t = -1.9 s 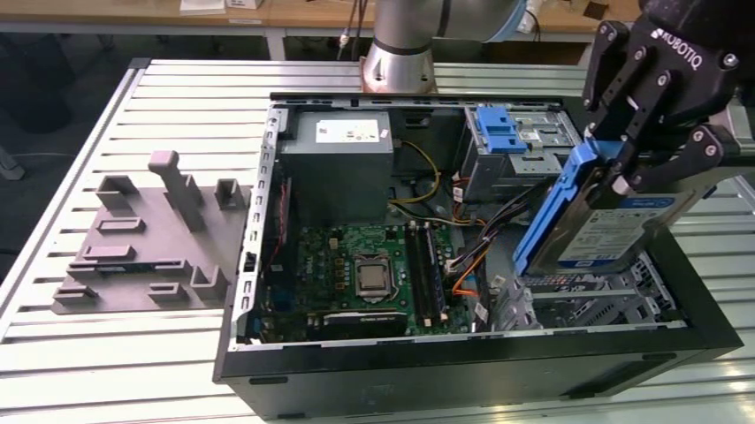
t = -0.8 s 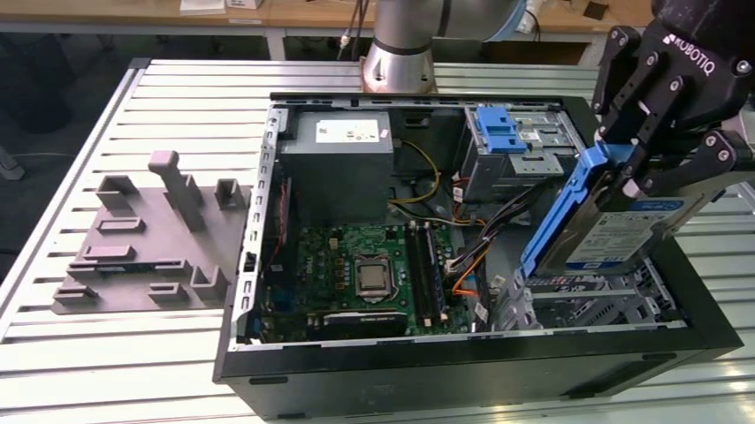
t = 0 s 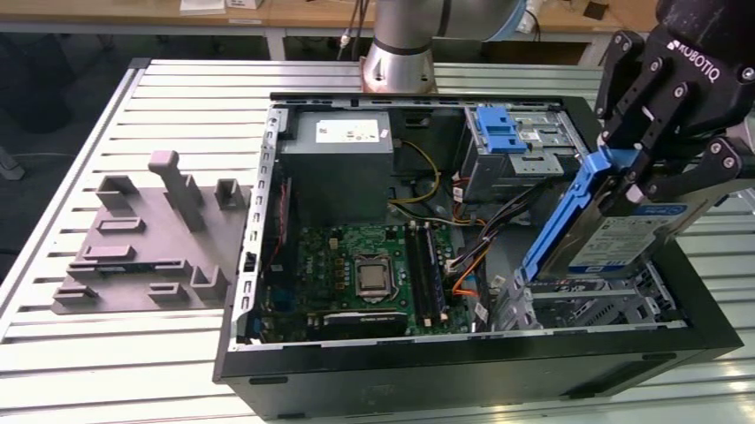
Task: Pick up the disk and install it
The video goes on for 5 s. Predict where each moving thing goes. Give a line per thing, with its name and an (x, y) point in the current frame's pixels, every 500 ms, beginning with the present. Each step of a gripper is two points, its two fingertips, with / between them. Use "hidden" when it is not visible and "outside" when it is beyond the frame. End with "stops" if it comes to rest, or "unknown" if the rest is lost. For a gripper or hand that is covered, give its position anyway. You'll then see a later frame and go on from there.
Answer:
hard disk in blue caddy: (623, 218) (623, 220) (622, 222) (621, 225) (619, 228) (617, 231) (614, 235) (610, 239) (607, 243) (603, 247) (600, 252)
gripper: (598, 182)/(613, 209) (598, 184)/(613, 211) (598, 187)/(612, 213) (597, 190)/(611, 216) (595, 193)/(609, 219) (592, 196)/(607, 222) (590, 199)/(604, 226) (588, 203)/(601, 229) (585, 207)/(598, 234) (581, 212)/(594, 238) (578, 217)/(590, 243)

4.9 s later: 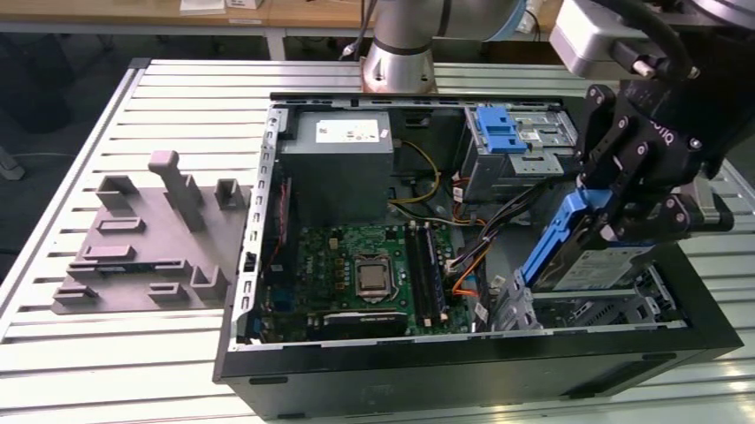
hard disk in blue caddy: (600, 251) (597, 255) (593, 259) (590, 263) (587, 266) (557, 302) stops
gripper: (579, 216)/(591, 242) (575, 222)/(587, 247) (571, 227)/(583, 253) (568, 232)/(579, 258) (567, 234)/(578, 259) (566, 232)/(579, 261) (564, 229)/(580, 267) (561, 239)/(573, 268) (562, 253)/(566, 261) stops

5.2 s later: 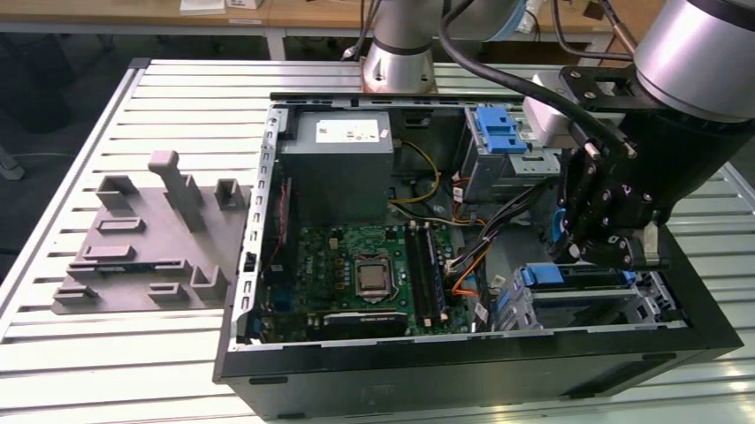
gripper: (563, 257)/(564, 258) (563, 257)/(564, 258) (569, 257)/(569, 258) (590, 256)/(590, 257) (609, 255)/(609, 255) (616, 250)/(617, 251) (615, 236)/(615, 237) (610, 227)/(610, 228) (610, 226)/(610, 227) (607, 223)/(610, 229) (602, 216)/(609, 228)

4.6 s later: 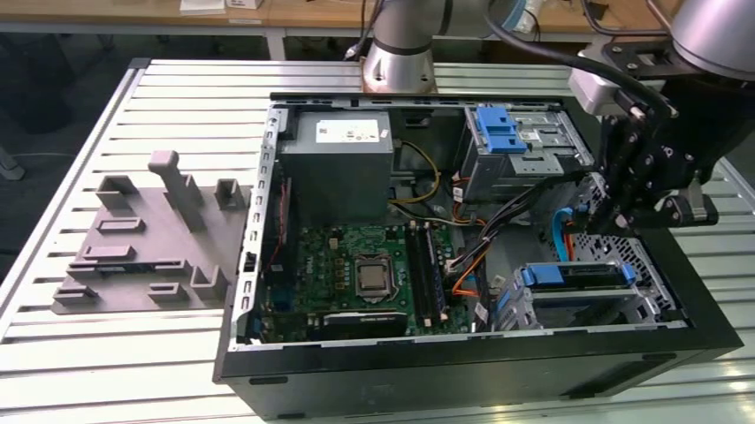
gripper: (606, 222)/(610, 230) (601, 214)/(608, 228) (598, 214)/(607, 231) (595, 216)/(604, 233) (595, 218)/(603, 234) (597, 223)/(600, 229) (597, 227)/(600, 232) (599, 236)/(602, 242) (600, 239)/(603, 244) (599, 241)/(602, 246) (600, 252)/(603, 258)

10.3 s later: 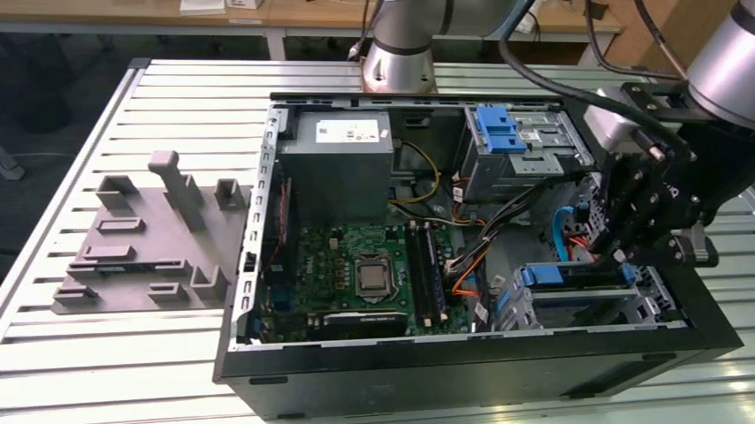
gripper: (601, 253)/(607, 265) (604, 249)/(610, 262) (607, 255)/(607, 255) (607, 255)/(607, 256) (607, 255)/(607, 256) (607, 255)/(607, 256) (603, 255)/(603, 256) (601, 254)/(601, 254) (604, 250)/(604, 251) (594, 251)/(594, 251) (591, 249)/(592, 250)

